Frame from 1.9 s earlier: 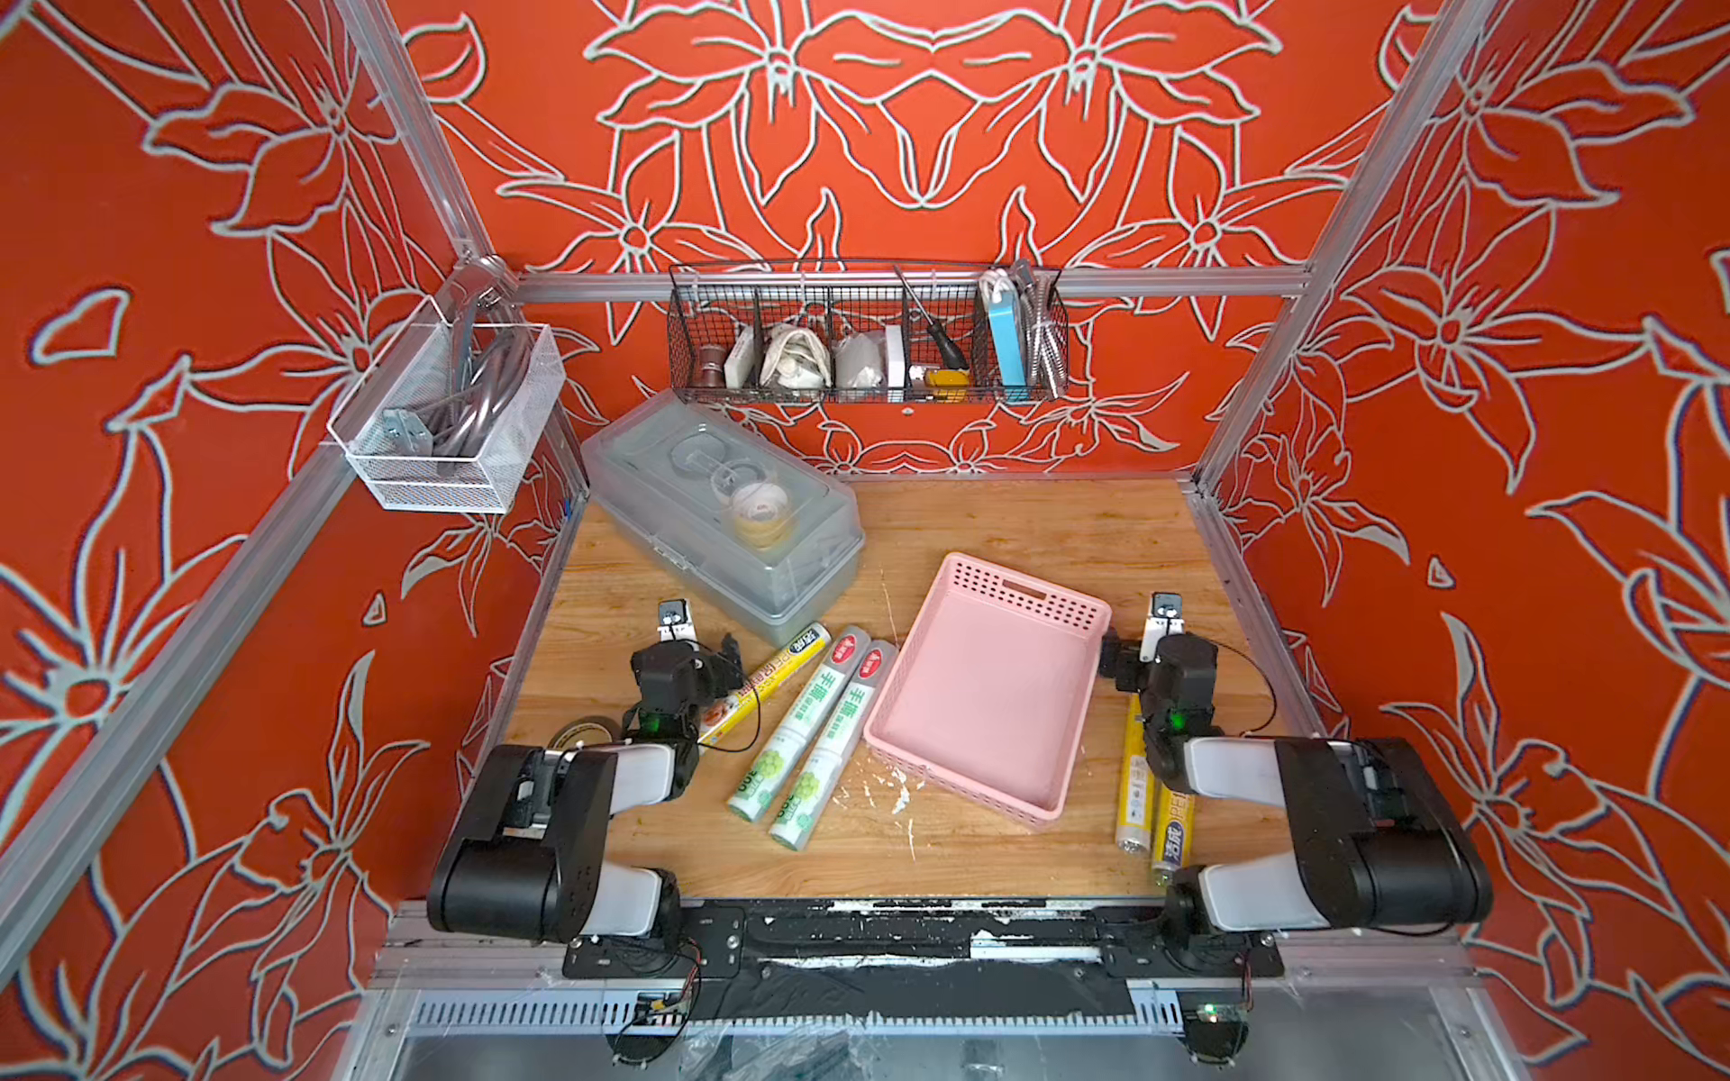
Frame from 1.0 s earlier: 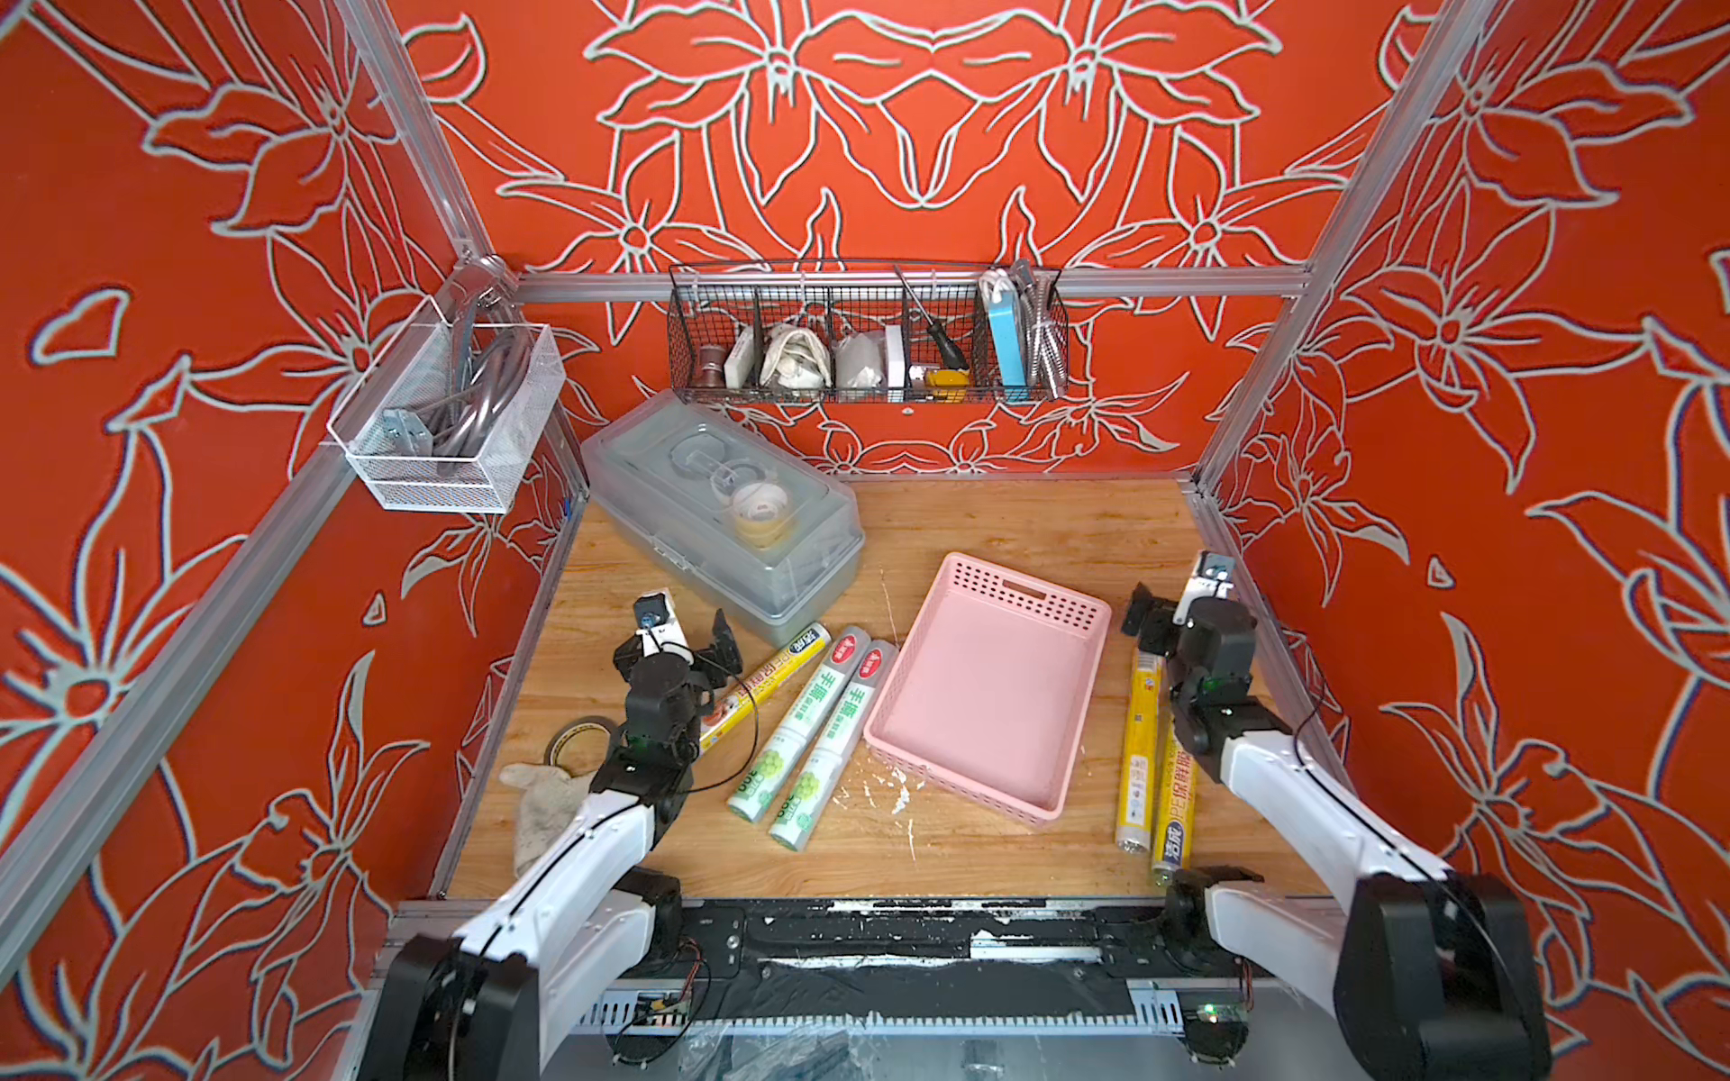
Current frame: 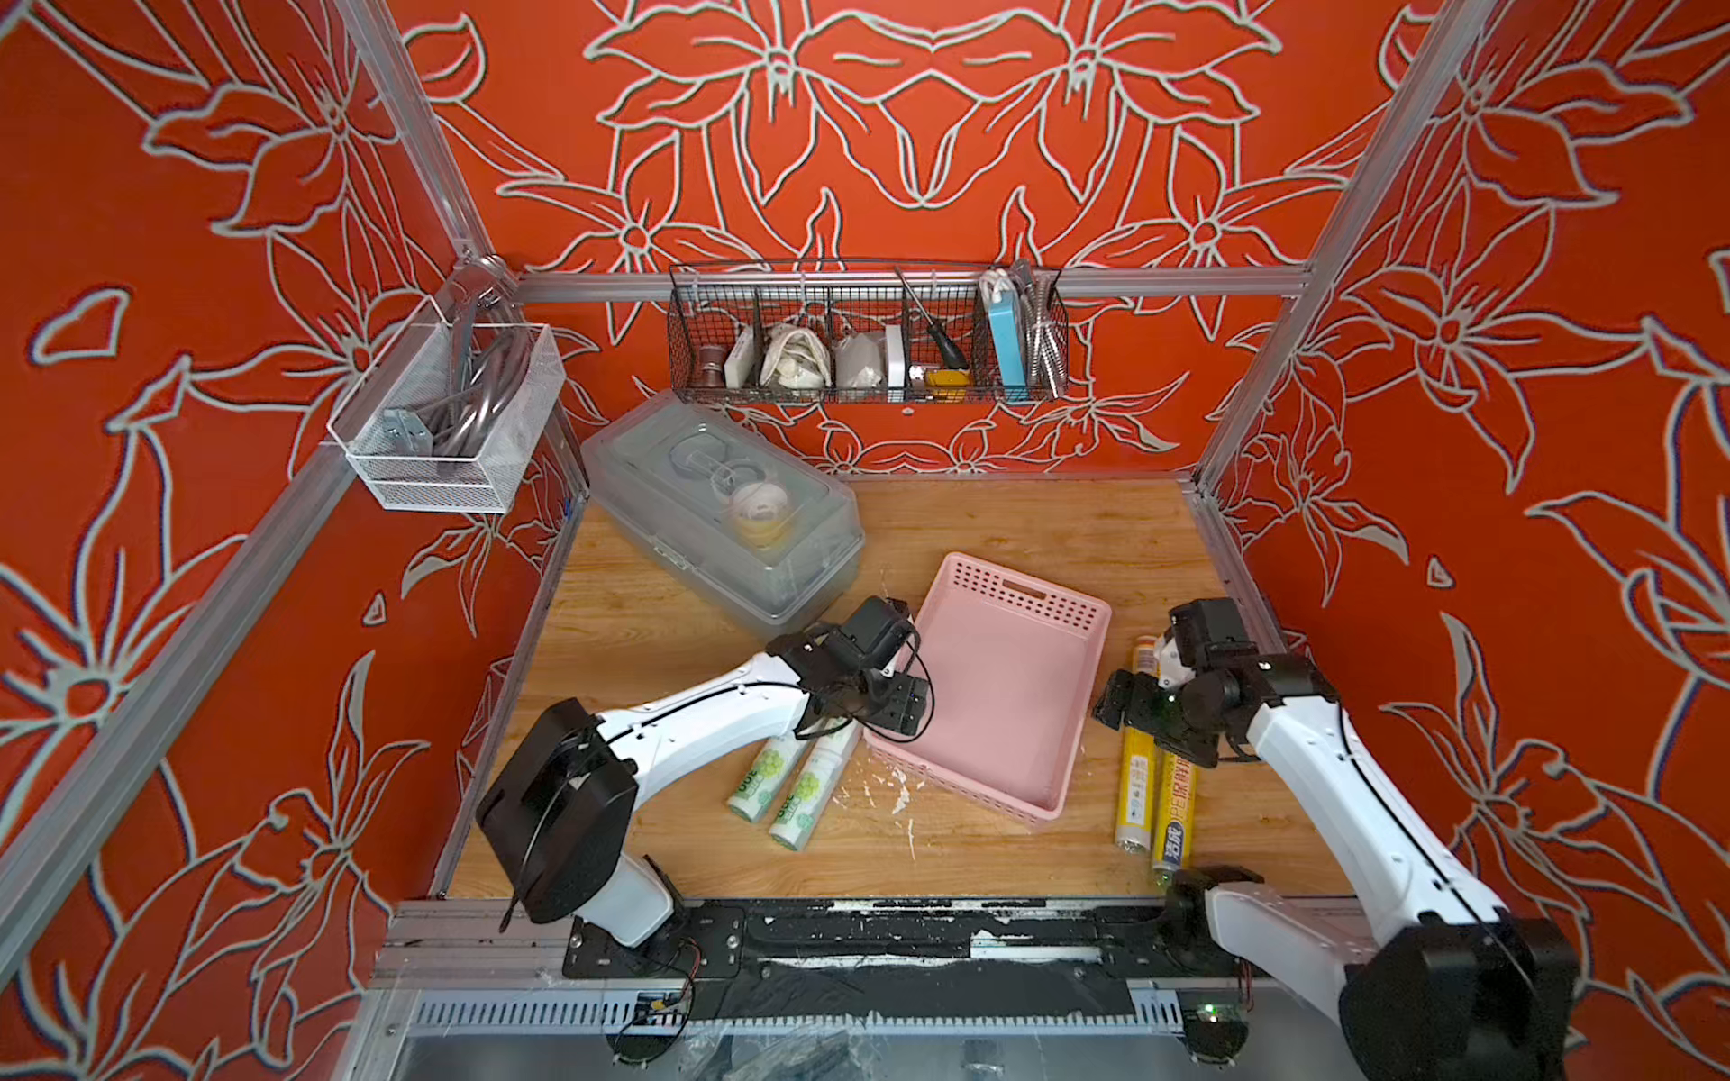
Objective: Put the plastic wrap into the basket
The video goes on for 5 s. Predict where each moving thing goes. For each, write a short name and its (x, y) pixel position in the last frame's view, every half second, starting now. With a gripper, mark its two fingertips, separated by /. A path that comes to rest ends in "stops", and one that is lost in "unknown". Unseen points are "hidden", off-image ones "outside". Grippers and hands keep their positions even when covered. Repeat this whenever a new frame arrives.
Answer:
pink plastic basket: (989, 684) (997, 681) (1001, 676) (1006, 653) stops
yellow plastic wrap roll: (1138, 749) (1138, 749) (1138, 749) (1137, 749) (1135, 747) (1130, 735) (1093, 670) (1062, 632) (1045, 647) (1052, 660) (1054, 674)
robot's left gripper: (873, 694)/(923, 710) (898, 682)/(924, 688) (904, 675)/(917, 676) (915, 664)/(920, 664) (912, 665)/(919, 664) (910, 667)/(918, 667) (911, 681)/(919, 680) stops
robot's right gripper: (1098, 714)/(1160, 741) (1113, 719)/(1171, 742) (1118, 717)/(1171, 735) (1114, 724)/(1162, 740) (1115, 734)/(1151, 744) (1126, 725)/(1153, 731) (1129, 639)/(1158, 645) (1039, 621)/(1065, 623) (1030, 639)/(1054, 639) (1038, 645)/(1063, 646) (1042, 664)/(1067, 665)

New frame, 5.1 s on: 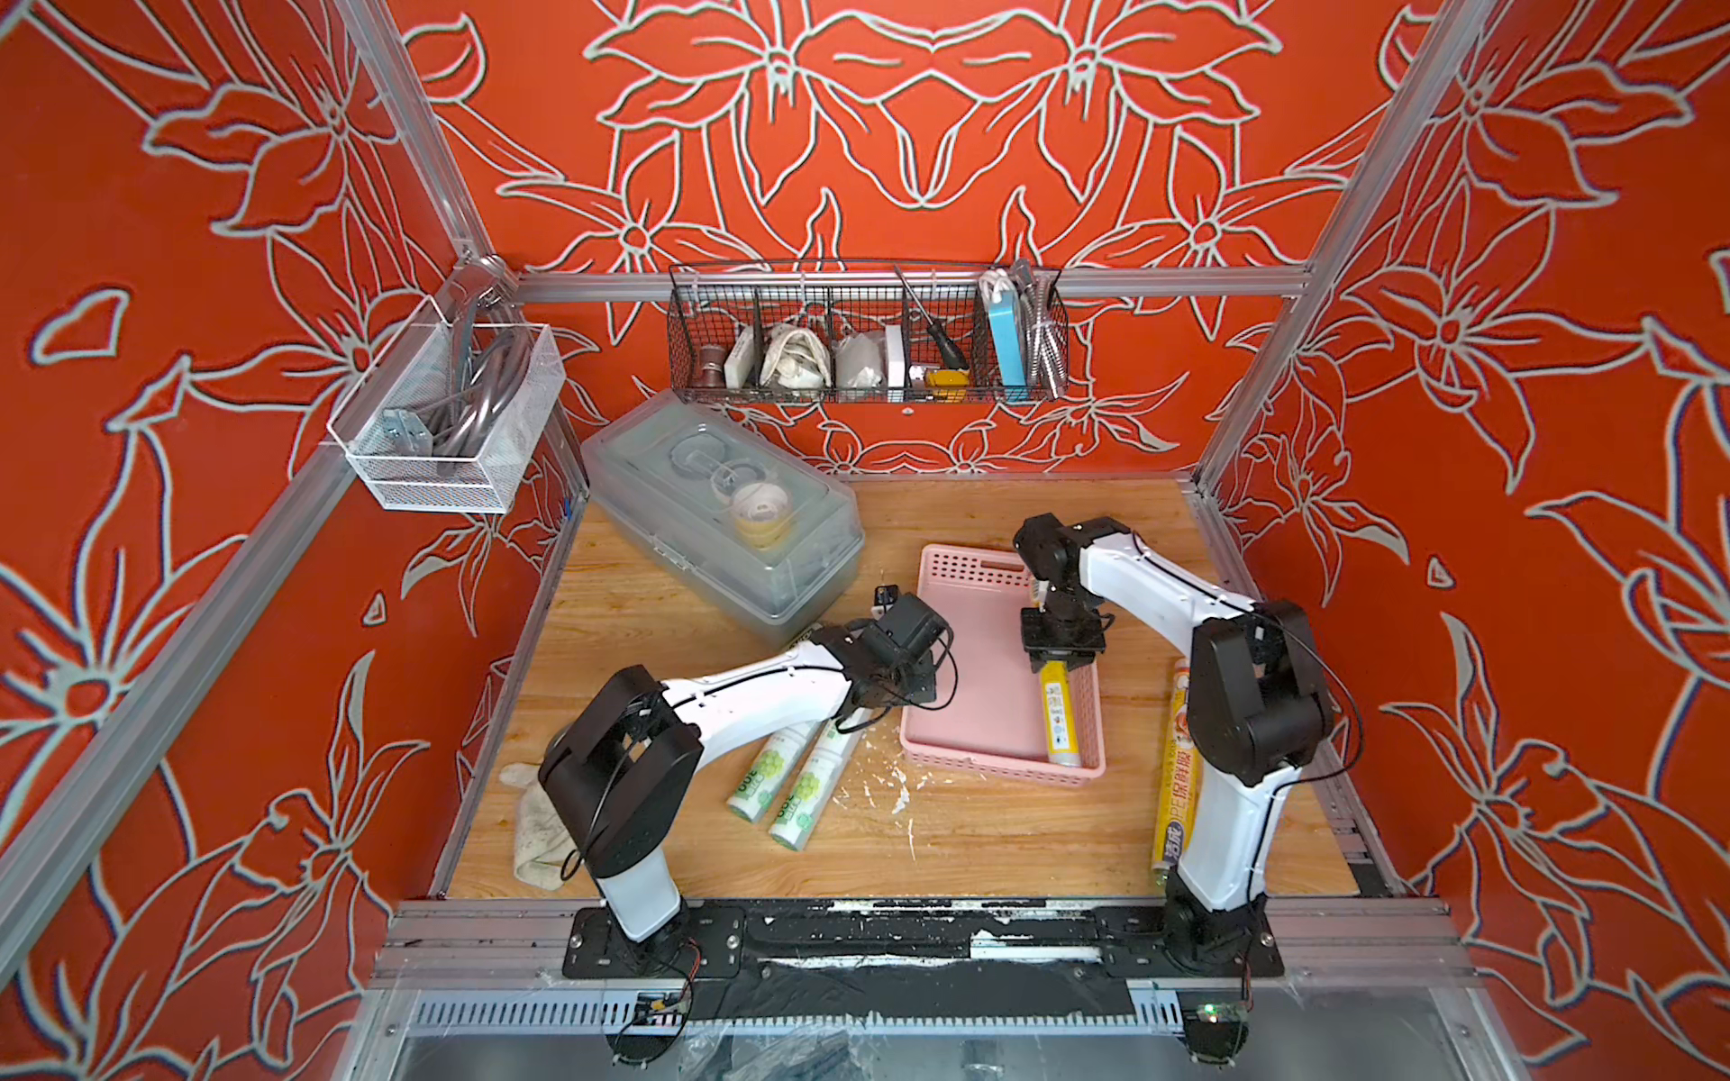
robot's left gripper: (909, 681)/(916, 681) (907, 681)/(915, 680) (909, 688)/(921, 687) (883, 684)/(907, 685) (815, 700)/(846, 706) (806, 750)/(844, 759) (813, 758)/(853, 771) (823, 756)/(855, 765) (823, 745)/(856, 753) (823, 741)/(857, 747) (832, 756)/(865, 761)
robot's right gripper: (1040, 668)/(1065, 669) (1042, 679)/(1070, 680) (1054, 650)/(1091, 654) (1061, 636)/(1098, 640) (1044, 649)/(1080, 652) (1038, 660)/(1075, 661) stops

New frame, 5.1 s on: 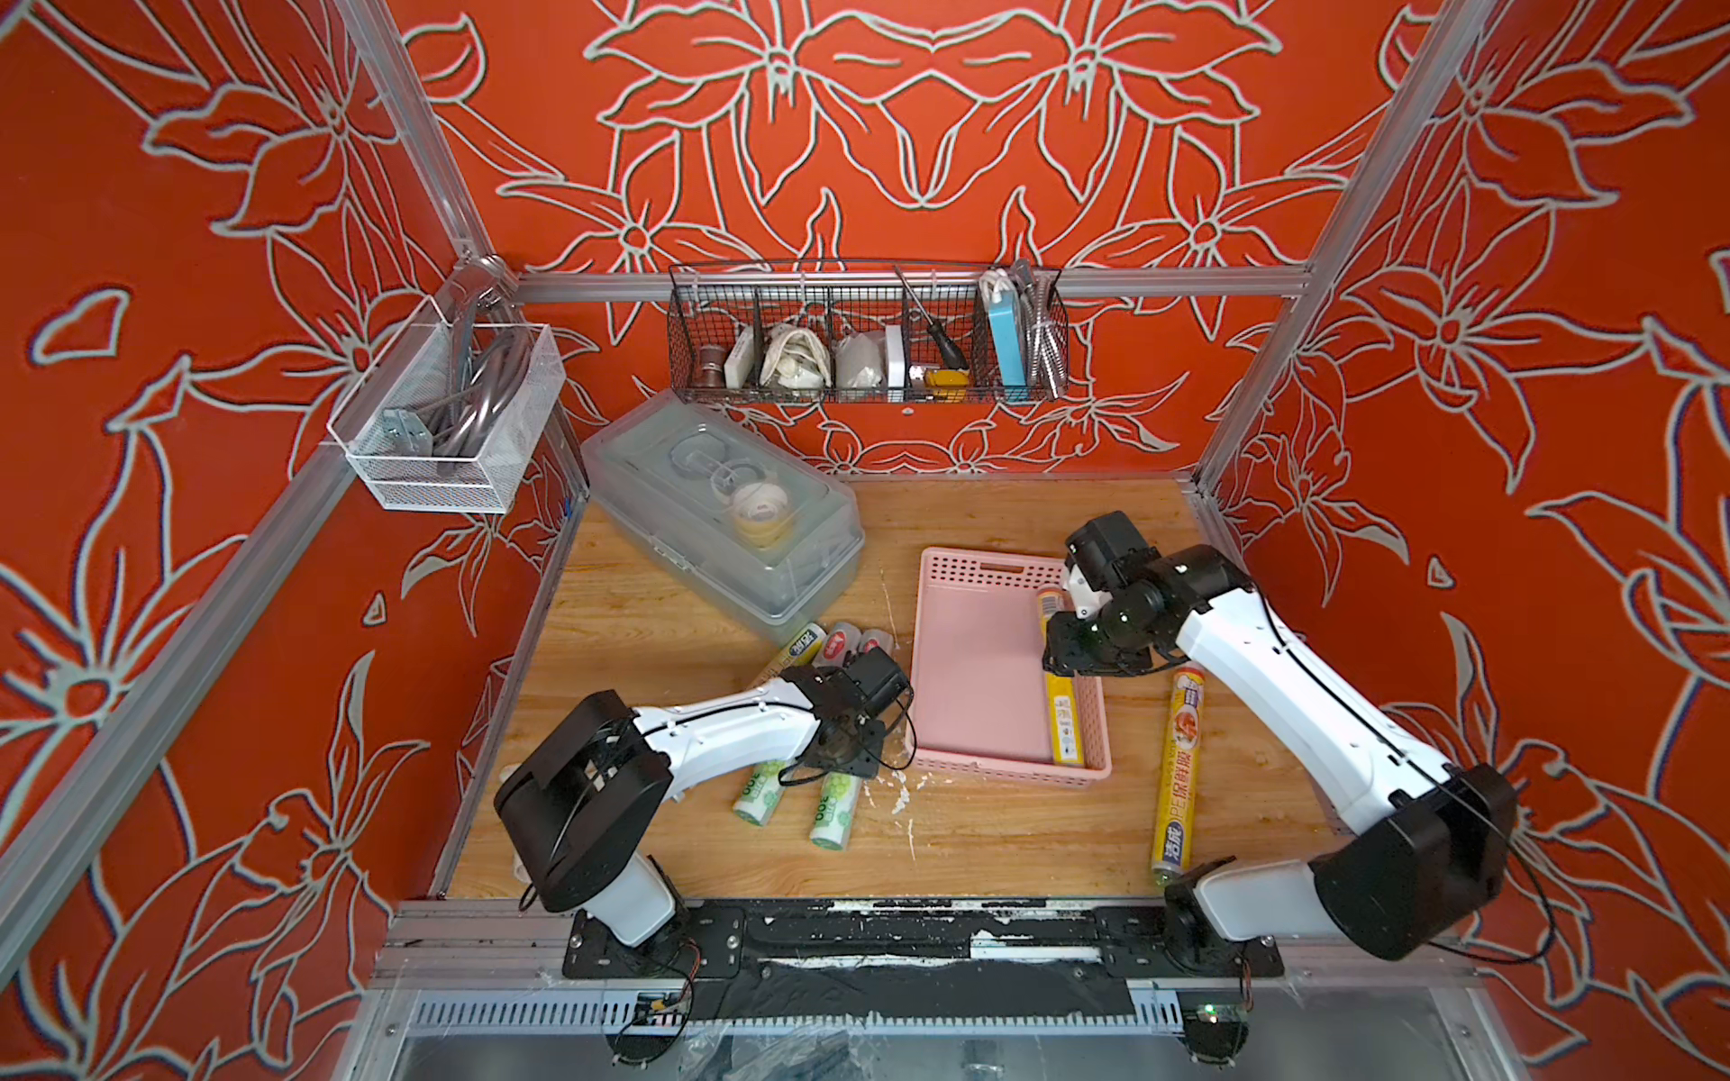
green and white plastic wrap roll: (854, 738) (856, 732) (856, 721) (862, 686) (916, 646) (949, 657) stops
robot's left gripper: (834, 753)/(867, 758) (837, 733)/(879, 740) (844, 723)/(875, 728) (845, 673)/(879, 677) (914, 638)/(949, 641) (943, 643)/(975, 644) (930, 659)/(960, 662) (924, 657)/(966, 662) (922, 624)/(973, 630) (835, 667)/(888, 682) (790, 720)/(846, 735)
robot's right gripper: (1049, 665)/(1086, 665) (1051, 665)/(1089, 665) (1053, 667)/(1091, 667) (1054, 668)/(1092, 668) (1080, 668)/(1116, 673) (1093, 675)/(1129, 681) (1105, 675)/(1142, 679) (1114, 680)/(1152, 684) (1116, 681)/(1155, 685) (1127, 699)/(1167, 703) (1124, 716)/(1164, 722)

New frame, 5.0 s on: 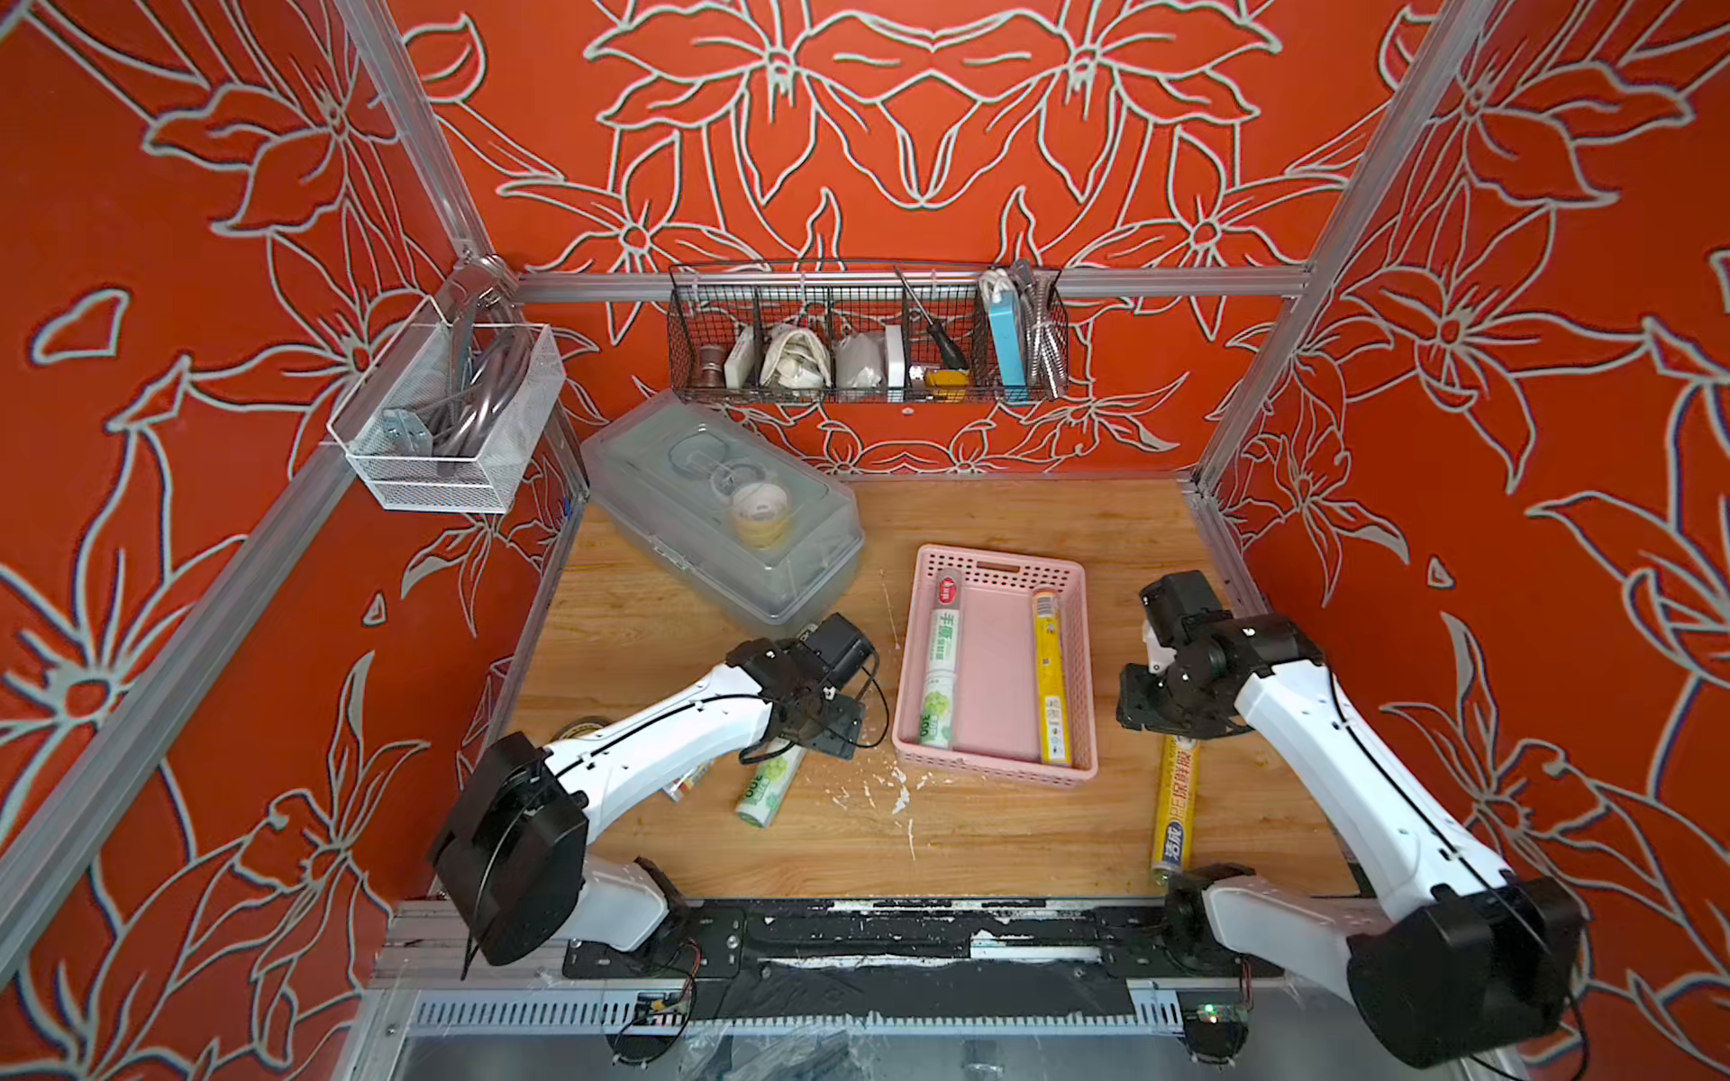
green and white plastic wrap roll: (797, 727) (797, 727) (804, 729) (815, 726) (833, 673) (880, 624) (942, 644) (956, 651) (965, 660) stops
robot's left gripper: (791, 720)/(846, 735) (782, 722)/(838, 732) (787, 730)/(837, 740) (801, 734)/(832, 740) (817, 678)/(852, 680) (872, 629)/(907, 630) (934, 640)/(967, 642) (948, 645)/(981, 646) (954, 654)/(986, 655) (962, 669)/(994, 671) (949, 671)/(981, 672)
robot's right gripper: (1124, 716)/(1165, 722) (1121, 716)/(1161, 723) (1135, 713)/(1175, 720) (1155, 713)/(1197, 720) (1157, 710)/(1199, 716) (1145, 708)/(1186, 715) stops

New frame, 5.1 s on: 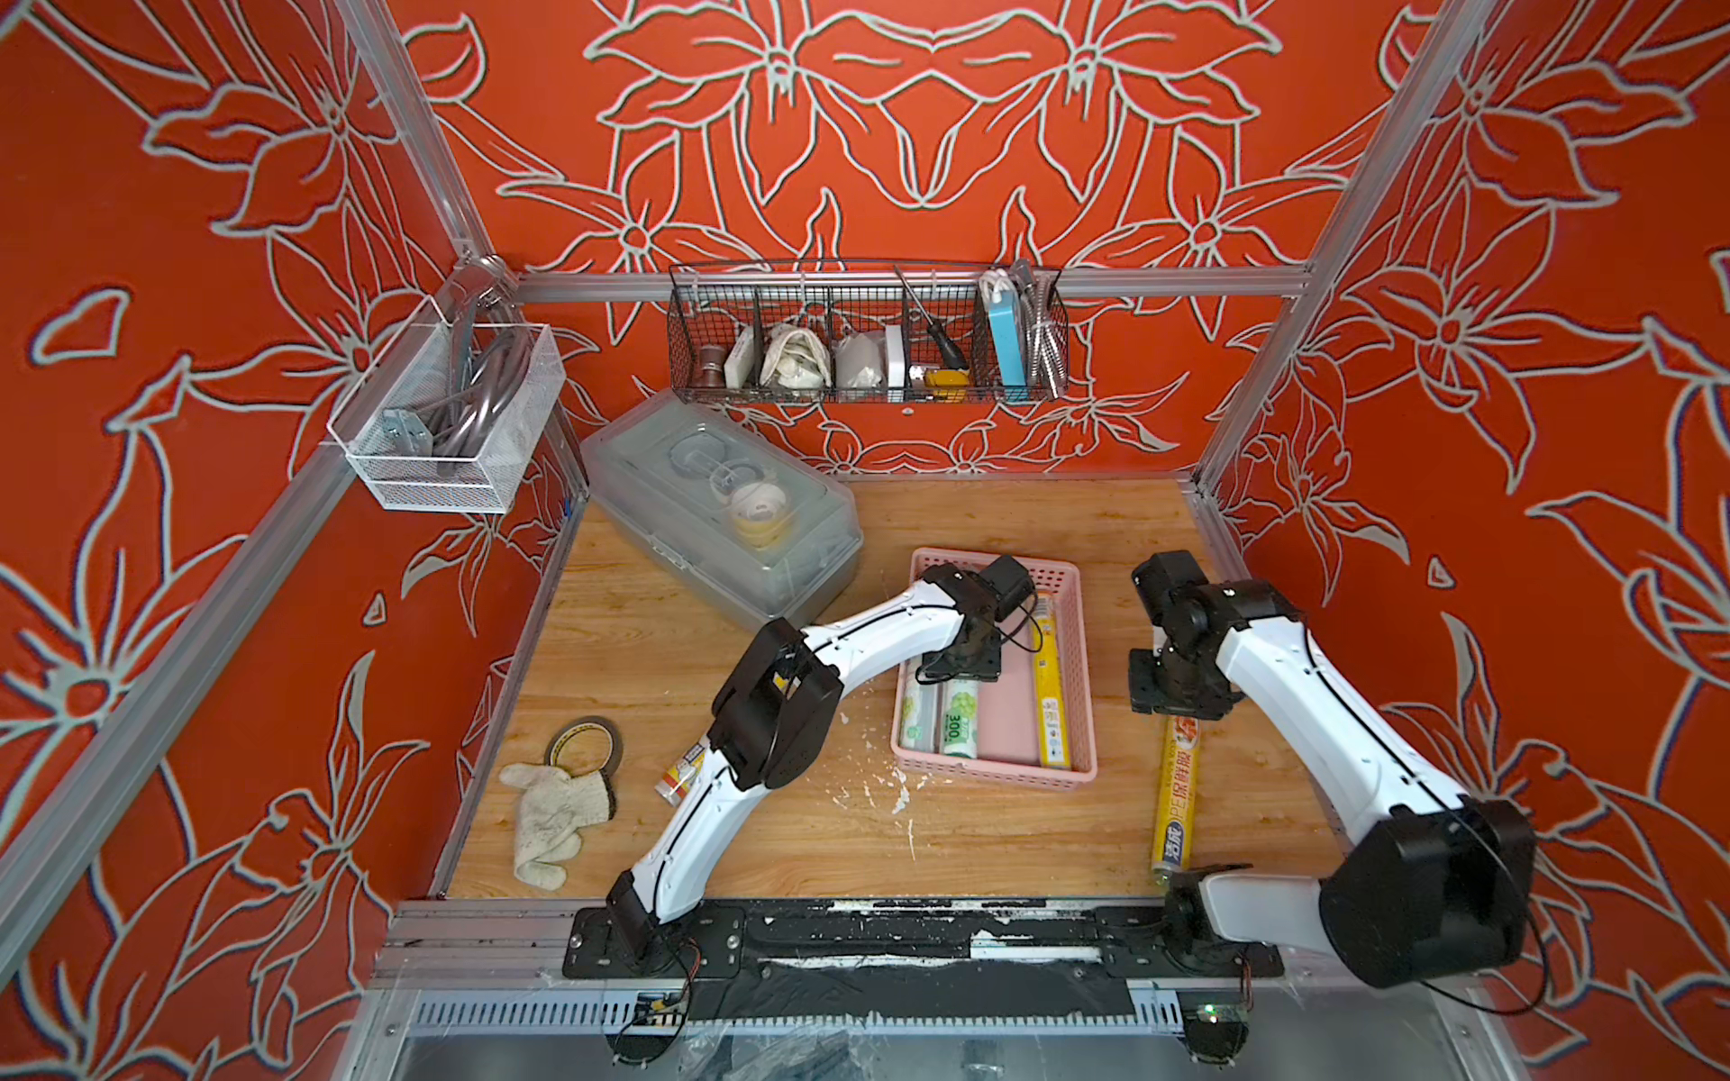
yellow plastic wrap roll with red lettering: (1179, 768) (1179, 768) (1179, 768) (1179, 768) (1167, 766) (1147, 765) (1138, 765) (1138, 765) (1148, 738) (1149, 684) (1081, 633)
robot's left gripper: (946, 670)/(980, 671) (944, 662)/(988, 666) (954, 665)/(998, 671) (947, 657)/(989, 666) (930, 614)/(974, 621) (924, 608)/(968, 614) (919, 612)/(964, 618) (920, 610)/(965, 616) (919, 606)/(964, 611) (899, 603)/(945, 608) (884, 607)/(930, 611)
robot's right gripper: (1144, 706)/(1184, 710) (1162, 706)/(1217, 720) (1160, 710)/(1215, 725) (1150, 720)/(1199, 736) (1149, 729)/(1188, 743) (1128, 735)/(1156, 741) (1121, 735)/(1161, 744) (1118, 740)/(1156, 749) (1121, 742)/(1149, 748) (1151, 655)/(1181, 662) (1064, 612)/(1091, 618)

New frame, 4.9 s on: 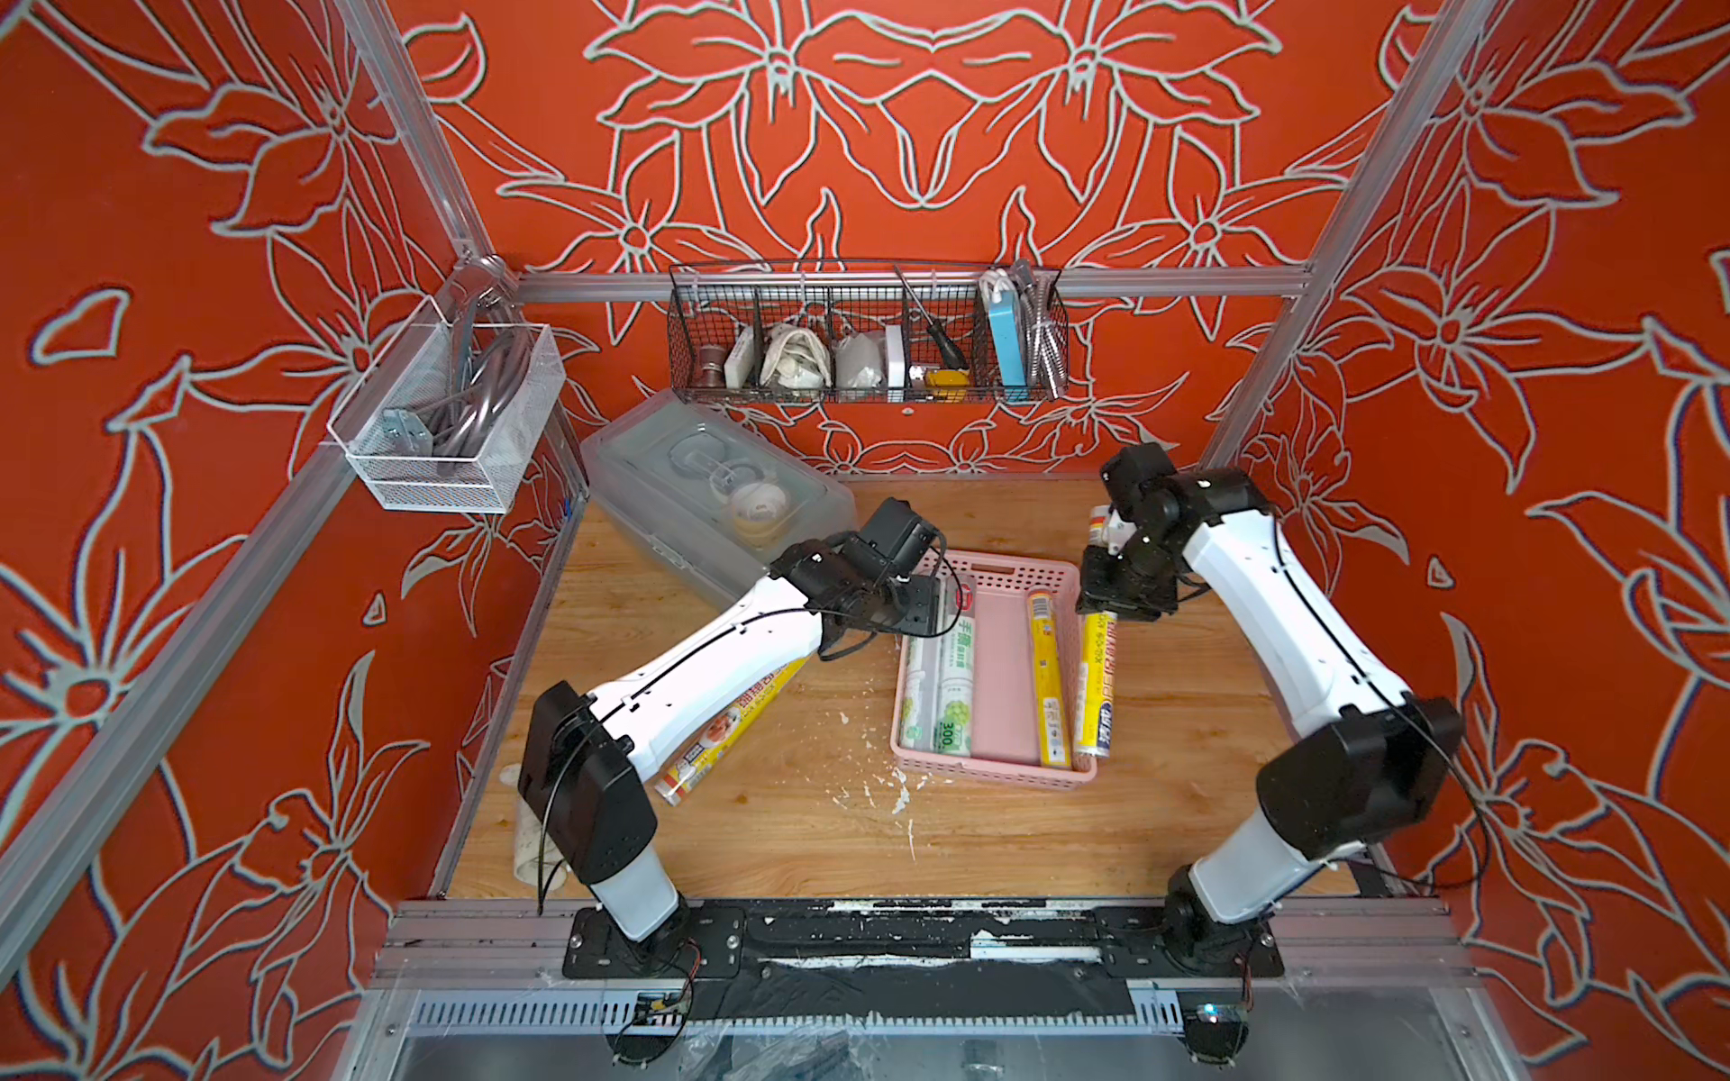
yellow plastic wrap roll with red lettering: (1098, 630) (1035, 647) (1024, 662) (1022, 671) stops
robot's left gripper: (887, 605)/(933, 609) (874, 613)/(921, 617) (870, 614)/(916, 618) (868, 617)/(915, 620) (864, 625)/(910, 629) (859, 628)/(906, 632) (812, 652)/(870, 660) (736, 691)/(802, 701) (727, 694)/(793, 698) (732, 710)/(796, 716) (759, 724)/(825, 727)
robot's right gripper: (1084, 610)/(1112, 616) (1019, 624)/(1044, 629) (1008, 636)/(1032, 640) (1006, 656)/(1030, 660) (1010, 662)/(1039, 665) (1016, 660)/(1049, 662) (1027, 633)/(1063, 636) (1042, 654)/(1085, 653) stops

